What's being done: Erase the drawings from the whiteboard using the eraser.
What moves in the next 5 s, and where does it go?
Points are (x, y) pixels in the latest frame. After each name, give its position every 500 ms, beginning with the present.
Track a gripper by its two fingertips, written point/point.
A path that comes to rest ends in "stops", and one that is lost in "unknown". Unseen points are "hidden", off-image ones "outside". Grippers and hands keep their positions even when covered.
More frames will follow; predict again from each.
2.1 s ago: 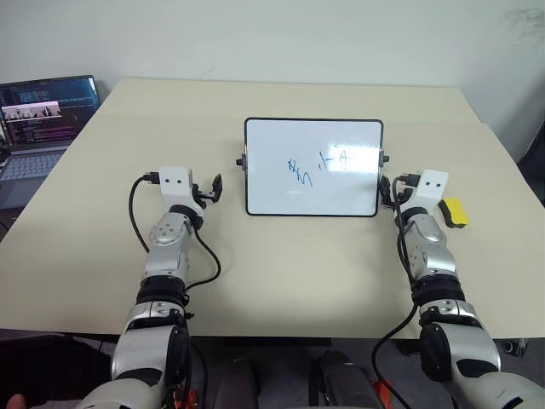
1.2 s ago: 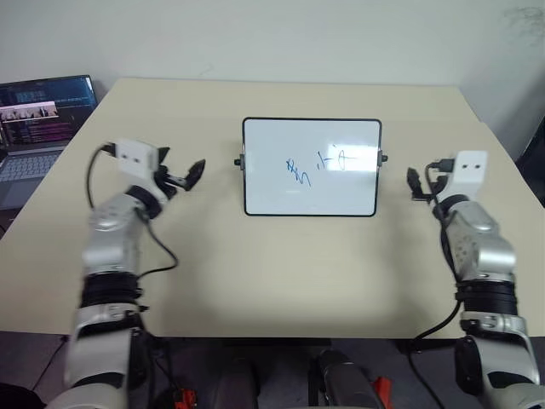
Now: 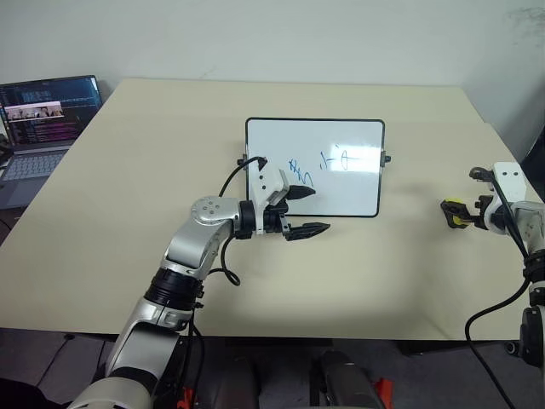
yellow and black eraser: (455, 213) (452, 194) (449, 171) (394, 132) (288, 140) (292, 158) (293, 178) (293, 192) (295, 200) (297, 208) (324, 187)
left gripper: (330, 226)/(316, 192) (305, 218)/(290, 186) (274, 207)/(256, 177) (242, 209)/(223, 182) (245, 213)/(225, 187) (248, 214)/(227, 188) (247, 216)/(228, 189) (248, 213)/(229, 186) (251, 210)/(231, 184) (253, 208)/(232, 181) (254, 202)/(235, 173)
right gripper: (441, 204)/(470, 175) (439, 189)/(464, 166) (438, 168)/(456, 152) (385, 133)/(400, 121) (280, 146)/(298, 134) (285, 163)/(301, 151) (286, 184)/(301, 172) (287, 198)/(302, 186) (289, 206)/(304, 194) (291, 214)/(306, 201) (318, 191)/(332, 179)

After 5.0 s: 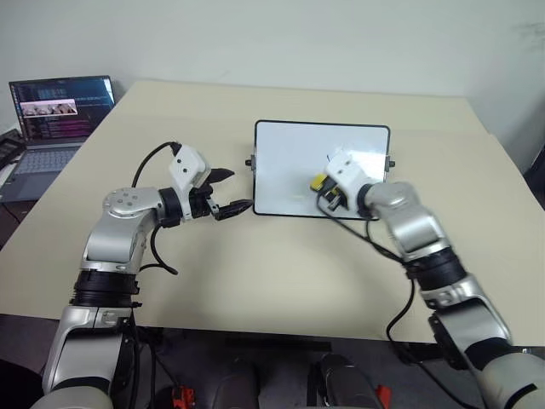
yellow and black eraser: (324, 187) (329, 148) (344, 138) (328, 153) (320, 170) (335, 168) (335, 168) (339, 167) (331, 180) (336, 201) (400, 187)
left gripper: (254, 202)/(235, 173) (263, 193)/(245, 162) (270, 195)/(252, 163) (271, 197)/(253, 165) (271, 197)/(253, 166) (270, 198)/(253, 166) (270, 198)/(253, 166) (269, 197)/(252, 165) (269, 196)/(251, 165) (265, 194)/(248, 162) (253, 186)/(235, 153)
right gripper: (318, 191)/(332, 179) (320, 151)/(338, 140) (334, 140)/(353, 131) (319, 157)/(337, 146) (312, 175)/(329, 164) (326, 172)/(343, 162) (326, 172)/(343, 162) (330, 171)/(347, 161) (323, 184)/(340, 174) (328, 206)/(345, 193) (393, 192)/(410, 179)

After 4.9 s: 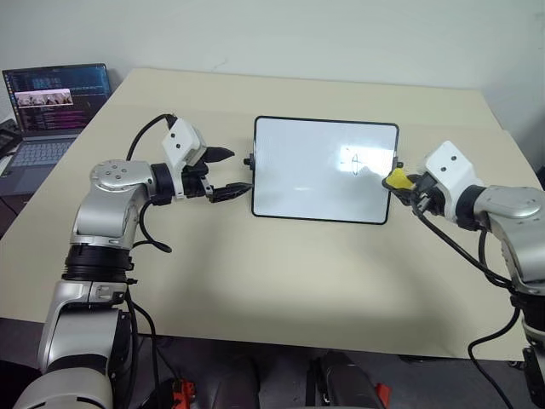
yellow and black eraser: (399, 185) (392, 173) (381, 156) (370, 141) (342, 174) (360, 160) (361, 156) (349, 154) (336, 152) (344, 191) (364, 170)
left gripper: (253, 186)/(235, 153) (255, 188)/(237, 156) (258, 191)/(240, 159) (260, 193)/(242, 162) (260, 193)/(243, 162) (262, 193)/(244, 161) (263, 194)/(245, 161) (263, 194)/(245, 162) (262, 194)/(244, 162) (261, 198)/(243, 165) (266, 195)/(249, 163)
right gripper: (392, 189)/(409, 176) (384, 177)/(401, 165) (373, 159)/(390, 148) (360, 145)/(378, 134) (334, 179)/(351, 168) (351, 165)/(368, 154) (353, 160)/(370, 150) (340, 158)/(357, 148) (328, 156)/(345, 146) (337, 197)/(353, 184) (355, 175)/(372, 164)

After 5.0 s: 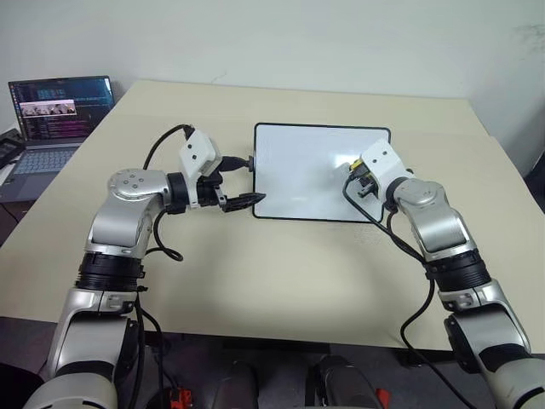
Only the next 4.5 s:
yellow and black eraser: (364, 170) (417, 145) (491, 223) (488, 227) (481, 226) (480, 225) (480, 225) (474, 222) hidden (480, 224)
left gripper: (266, 195)/(249, 163) (288, 187)/(274, 152) (350, 233)/(343, 193) (353, 242)/(346, 201) (353, 243)/(345, 203) (352, 241)/(344, 202) (352, 239)/(343, 200) (320, 173)/(298, 141) (221, 136)/(183, 127) (231, 172)/(195, 170)
right gripper: (355, 175)/(372, 164) (410, 151)/(427, 138) (483, 223)/(497, 213) (479, 225)/(494, 210) (474, 222)/(488, 188) (473, 220)/(490, 186) (471, 216)/(492, 184) (462, 153)/(502, 155) (429, 172)/(465, 175) (413, 178)/(448, 181)

